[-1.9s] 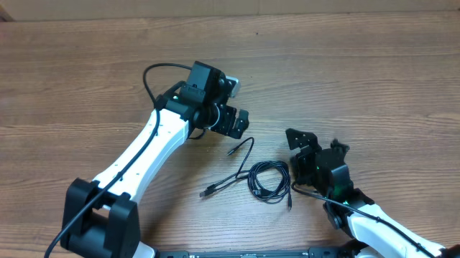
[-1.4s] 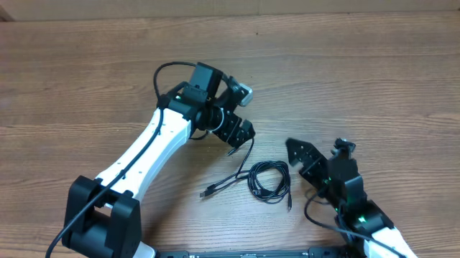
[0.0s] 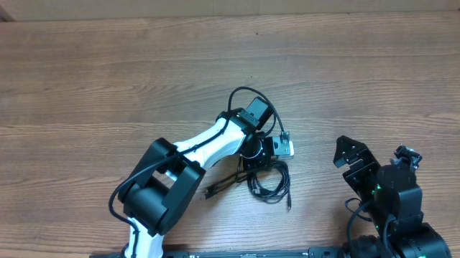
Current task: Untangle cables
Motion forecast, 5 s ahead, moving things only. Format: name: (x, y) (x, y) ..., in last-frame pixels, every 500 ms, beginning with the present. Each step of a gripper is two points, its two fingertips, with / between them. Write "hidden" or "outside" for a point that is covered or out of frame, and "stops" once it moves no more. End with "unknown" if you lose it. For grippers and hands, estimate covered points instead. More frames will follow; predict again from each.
black tangled cable bundle: (260, 178) (252, 140) (236, 129) (236, 128) (236, 128) (234, 128) (236, 132) (239, 139) (245, 153) (247, 152) (248, 148)
robot's left gripper: (268, 164)/(269, 169) (252, 123)/(252, 124) (224, 111)/(231, 112) (214, 104)/(222, 105) (218, 119)/(226, 118) (221, 127)/(225, 126) (220, 129)/(220, 129) (234, 125)/(234, 125) (246, 137)/(246, 137) (247, 136)/(247, 136) (246, 128)/(246, 128)
robot's right gripper: (341, 140)/(360, 165) (335, 140)/(355, 166) (320, 140)/(342, 166) (310, 145)/(333, 171) (310, 145)/(333, 171) (310, 144)/(332, 170) (305, 138)/(327, 163) (279, 125)/(303, 134) (265, 144)/(277, 137) (265, 143)/(266, 142) (267, 139)/(267, 138)

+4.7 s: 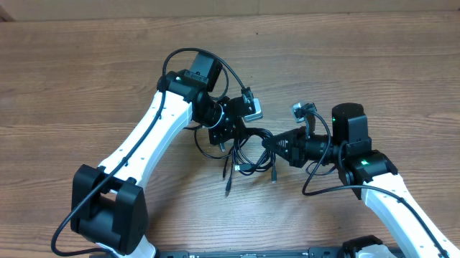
black tangled cable bundle: (248, 152) (248, 145) (243, 133) (226, 115) (234, 111) (245, 118) (247, 120) (247, 121) (247, 121) (247, 121) (246, 127)
robot's left gripper: (245, 135)/(245, 136) (246, 121)/(246, 121) (245, 115)/(245, 116) (206, 93)/(206, 93) (226, 96)/(226, 96) (240, 103)/(240, 103) (247, 109)/(247, 109) (249, 111)/(249, 111) stops
robot's right gripper: (265, 142)/(265, 142) (267, 137)/(268, 137) (268, 136)/(268, 136) (264, 146)/(267, 143) (264, 119)/(271, 125) (248, 108)/(254, 115) (255, 105)/(258, 110) (257, 103)/(261, 109) (259, 108)/(263, 114) (256, 106)/(260, 111) (253, 114)/(253, 114)

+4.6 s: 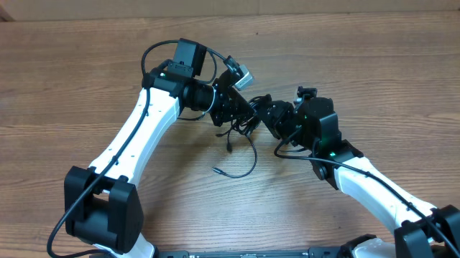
black tangled cable bundle: (247, 121) (245, 128) (257, 115) (264, 111) (260, 111) (253, 112) (252, 111) (252, 112) (252, 112) (253, 115) (255, 121)
robot's left gripper: (253, 112)/(253, 112) (247, 111)/(247, 111) (238, 107)/(238, 107) (245, 111)/(245, 111) (243, 115)/(243, 115) (236, 118)/(236, 118) (241, 115)/(241, 115) (243, 116)/(243, 116) (245, 116)/(245, 116) (240, 118)/(240, 118) (241, 118)/(241, 118)
robot's right gripper: (255, 107)/(259, 112) (254, 115)/(254, 115) (261, 108)/(261, 108) (274, 93)/(274, 93) (320, 71)/(320, 71) (326, 90)/(327, 96) (264, 113)/(272, 123) (256, 109)/(262, 114) (261, 117)/(262, 117) (302, 92)/(302, 92) (367, 101)/(367, 104)

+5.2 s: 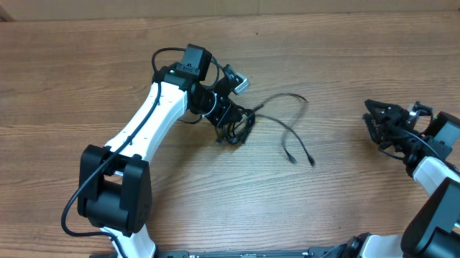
robot's left gripper: (240, 118)/(240, 118) (239, 117)/(239, 117) (244, 118)/(244, 118) (248, 118)/(248, 118) (243, 118)/(243, 118) (238, 117)/(238, 118) (217, 107)/(244, 116) (226, 106)/(256, 110) (234, 113)/(263, 119) (229, 112)/(254, 116) (226, 112)/(248, 114)
robot's right gripper: (365, 103)/(364, 114) (293, 114)/(296, 120) (249, 123)/(255, 130) (251, 116)/(257, 123) (263, 112)/(263, 112) (312, 93)/(315, 107) (305, 110)/(315, 129) (304, 122)/(317, 142) (309, 124)/(325, 144) stops

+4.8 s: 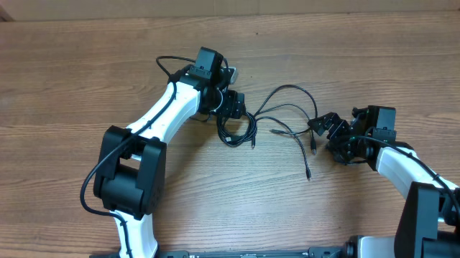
black tangled cable bundle: (257, 125) (257, 125) (257, 125) (256, 125) (256, 125) (256, 124) (256, 123) (256, 123) (252, 124) (246, 126) (243, 123)
robot's left gripper: (223, 109)/(245, 111) (233, 116)/(256, 120) (236, 121)/(254, 125) (237, 120)/(254, 124) (237, 122)/(253, 125) (240, 111)/(257, 109) (239, 110)/(253, 106) (241, 112)/(254, 109) (247, 112)/(248, 112) (240, 109)/(240, 109) (239, 100)/(239, 100)

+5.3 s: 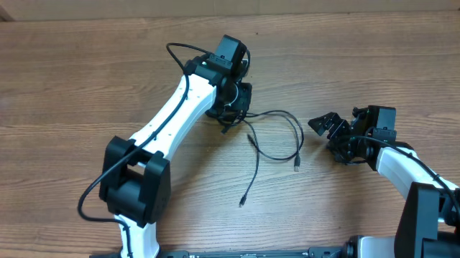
black tangled cable bundle: (243, 125) (241, 122) (240, 123) (239, 126) (239, 127) (235, 125) (232, 124) (234, 125) (237, 128) stops
robot's left gripper: (241, 105)/(241, 105) (239, 98)/(239, 98) (237, 103)/(237, 103) (235, 102)/(236, 102) (234, 105)/(234, 105) (228, 102)/(228, 102) (226, 101)/(226, 101) (227, 98)/(227, 98) (230, 107)/(230, 107) stops

